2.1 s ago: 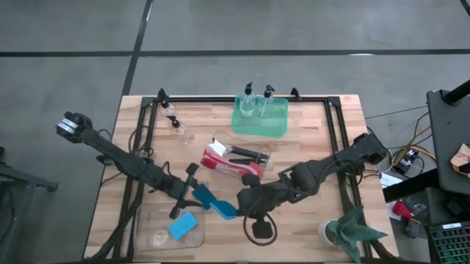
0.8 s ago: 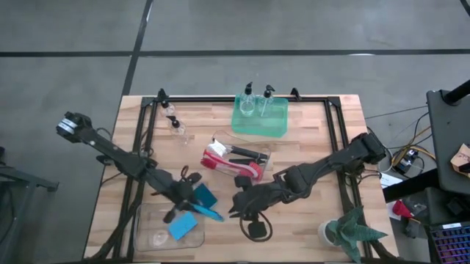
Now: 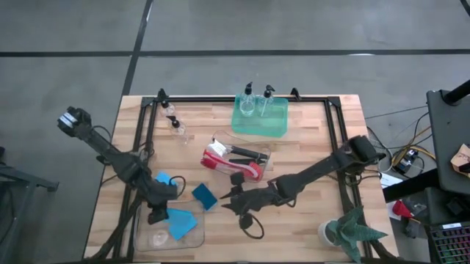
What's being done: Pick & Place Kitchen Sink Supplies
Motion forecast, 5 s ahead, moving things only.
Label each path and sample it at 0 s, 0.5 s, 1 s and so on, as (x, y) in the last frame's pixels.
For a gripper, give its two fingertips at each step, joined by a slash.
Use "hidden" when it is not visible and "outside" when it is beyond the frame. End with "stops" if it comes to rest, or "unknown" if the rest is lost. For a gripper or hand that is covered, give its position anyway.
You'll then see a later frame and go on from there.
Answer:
blue sponge: (178, 216) (176, 220) (173, 224) (173, 224) (167, 225) (165, 222) stops
blue sponge with dark scouring side: (204, 196) (204, 196) (204, 196) (204, 196) (206, 195) (211, 199) (204, 204) (197, 210) (190, 216) (189, 226) (188, 232)
robot's left gripper: (168, 218)/(168, 219) (168, 223)/(167, 226) (164, 226)/(163, 231) (160, 228)/(159, 233) (157, 229)/(155, 234) (162, 225)/(160, 230) (163, 225)/(160, 230) (161, 226)/(158, 231) (158, 224)/(155, 229) (167, 219)/(163, 224) (177, 190)/(176, 197)
robot's right gripper: (221, 205)/(220, 199) (214, 208)/(213, 201) (214, 207)/(212, 200) (214, 205)/(212, 199) (215, 201)/(215, 201) (220, 205)/(220, 205) (221, 202)/(221, 202) (205, 221)/(205, 221) (199, 219)/(199, 218) (205, 225)/(202, 215) (218, 231)/(215, 222)

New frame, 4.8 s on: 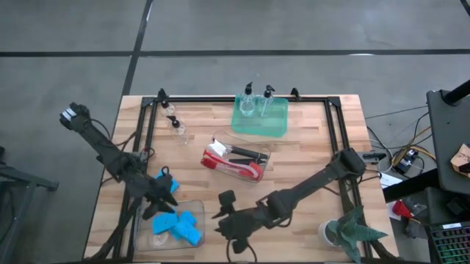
blue sponge: (166, 183) (166, 183) (166, 183) hidden hidden (177, 191) (179, 213) (179, 219) (174, 217) stops
robot's left gripper: (177, 205)/(174, 212) (172, 178)/(173, 184) (173, 174)/(174, 182) (174, 178)/(175, 187) (180, 183)/(180, 183) (183, 177)/(183, 177) (182, 212)/(182, 212) (183, 210)/(182, 213) (190, 192)/(189, 201) (187, 174)/(187, 183) (183, 164)/(184, 173)
robot's right gripper: (214, 228)/(211, 218) (219, 233)/(217, 225) (220, 231)/(218, 225) (220, 230)/(219, 226) (220, 230)/(219, 227) (220, 229)/(220, 227) (225, 227)/(224, 224) (225, 227)/(225, 224) (228, 224)/(228, 222) (243, 208)/(243, 208) (269, 181)/(269, 181)

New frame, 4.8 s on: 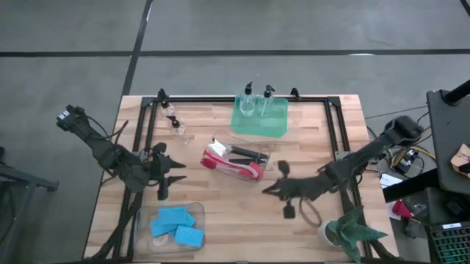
robot's left gripper: (184, 165)/(185, 175) (183, 162)/(184, 171) (181, 161)/(182, 170) (181, 160)/(182, 169) (180, 148)/(183, 156) (177, 139)/(182, 144) (175, 135)/(184, 142) (176, 136)/(185, 144) (177, 134)/(186, 142) (168, 128)/(178, 132) (165, 127)/(176, 130)
robot's right gripper: (261, 193)/(261, 193) (278, 167)/(278, 167) (289, 161)/(289, 161) (297, 158)/(297, 158) stops

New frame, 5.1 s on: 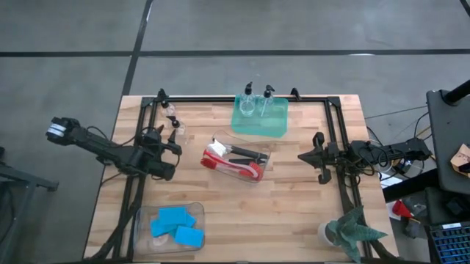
clear pump bottle: (178, 130) (177, 129) (177, 128) (177, 128) (176, 128) (175, 128) (175, 128) (175, 124) (181, 117) (193, 112) (218, 110)
robot's left gripper: (165, 126)/(176, 129) (167, 124)/(178, 127) (166, 123)/(177, 125) (169, 122)/(180, 125) (171, 118)/(182, 121) (174, 116)/(184, 119) (176, 116)/(181, 118) (178, 113)/(184, 115) (182, 105)/(187, 107) (188, 98)/(193, 100) (211, 96)/(216, 100)

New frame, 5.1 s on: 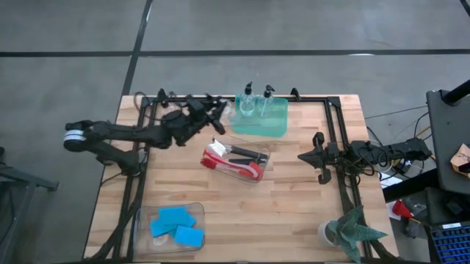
clear pump bottle: (224, 110) (255, 109) (270, 111) (270, 113) stops
robot's left gripper: (218, 95)/(223, 99) (251, 91)/(255, 95) (272, 96)/(276, 100) (275, 99)/(278, 103) (273, 101)/(277, 106) (270, 105)/(276, 111) (265, 105)/(272, 113) (256, 114)/(261, 124) (248, 117)/(254, 127) (213, 116)/(221, 125) (191, 122)/(199, 129)

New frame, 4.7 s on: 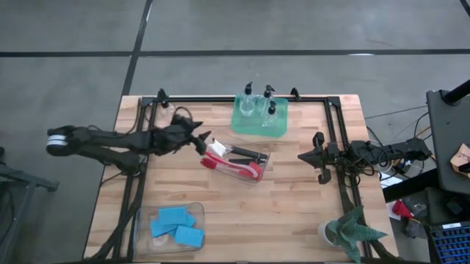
clear pump bottle: (168, 111) (168, 111) (168, 111) (168, 111) (168, 111) (168, 111) (168, 110) (169, 109) (178, 103) (198, 113) (207, 137)
robot's left gripper: (202, 121)/(210, 129) (181, 119)/(189, 125) (157, 112)/(169, 113) (156, 113)/(168, 114) (156, 111)/(168, 112) (159, 107)/(171, 108) (160, 104)/(171, 104) (164, 104)/(170, 104) (170, 102)/(175, 103) (186, 96)/(187, 96) (191, 97)/(192, 97)

